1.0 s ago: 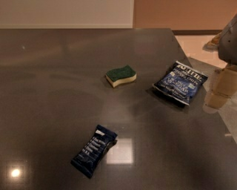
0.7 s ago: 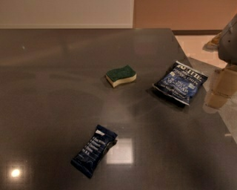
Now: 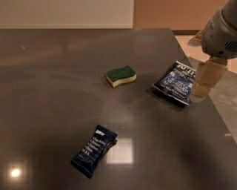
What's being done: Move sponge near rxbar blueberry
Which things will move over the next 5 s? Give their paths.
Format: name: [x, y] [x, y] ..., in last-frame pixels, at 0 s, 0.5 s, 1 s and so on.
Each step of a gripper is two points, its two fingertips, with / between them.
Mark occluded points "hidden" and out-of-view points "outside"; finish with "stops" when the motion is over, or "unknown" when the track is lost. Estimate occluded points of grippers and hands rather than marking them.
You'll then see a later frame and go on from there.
green and yellow sponge: [121, 76] [121, 76] [121, 76] [121, 76] [121, 76] [121, 76] [120, 77] [120, 78] [122, 78] [121, 86] [119, 99]
robot gripper: [195, 99]/[189, 45] [175, 92]/[169, 45] [159, 89]/[153, 48] [146, 87]/[142, 51] [137, 86]/[134, 53] [129, 88]/[128, 56] [126, 85]/[125, 63] [127, 82]/[125, 68] [130, 81]/[127, 68] [130, 90]/[126, 75] [131, 103]/[124, 87]

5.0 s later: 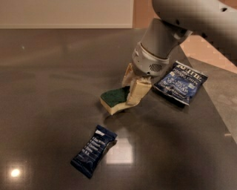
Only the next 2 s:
green and yellow sponge: [119, 99] [116, 112] [116, 120] [116, 121] [117, 125]
robot gripper: [131, 103]/[124, 87] [129, 116]/[121, 98] [130, 124]/[120, 105] [131, 126]/[119, 102] [136, 133]/[116, 95]

